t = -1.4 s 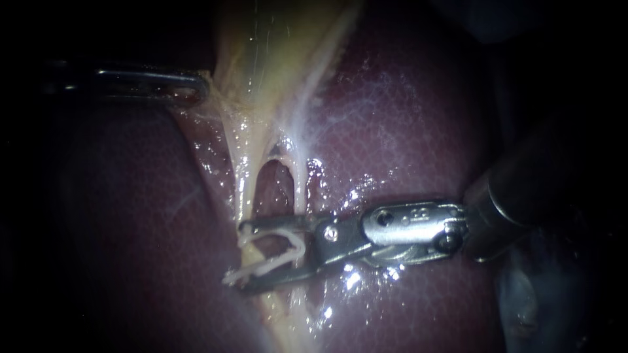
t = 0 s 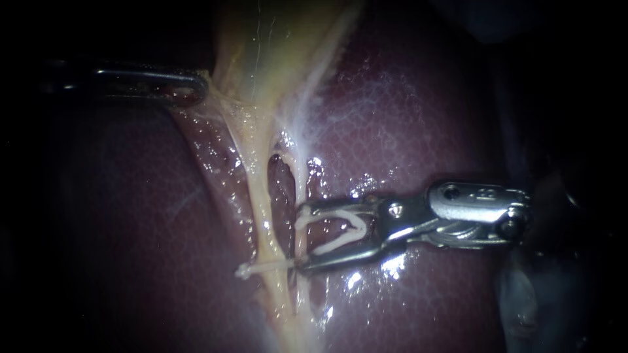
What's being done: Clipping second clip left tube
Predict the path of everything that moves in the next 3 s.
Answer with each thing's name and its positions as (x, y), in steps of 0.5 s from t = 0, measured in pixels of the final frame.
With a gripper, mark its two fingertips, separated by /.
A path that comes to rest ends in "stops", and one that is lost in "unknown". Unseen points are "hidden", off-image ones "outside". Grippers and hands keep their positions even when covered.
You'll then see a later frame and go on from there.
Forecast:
white surgical clip: (333, 231) (315, 237) (294, 245) (275, 247) (271, 246) (270, 241) (270, 236)
right clip applier: (300, 210)/(295, 268) (287, 219)/(284, 271) (267, 232)/(258, 280) (243, 233)/(244, 284) (233, 235)/(239, 284) (229, 236)/(232, 268) (228, 236)/(228, 256)

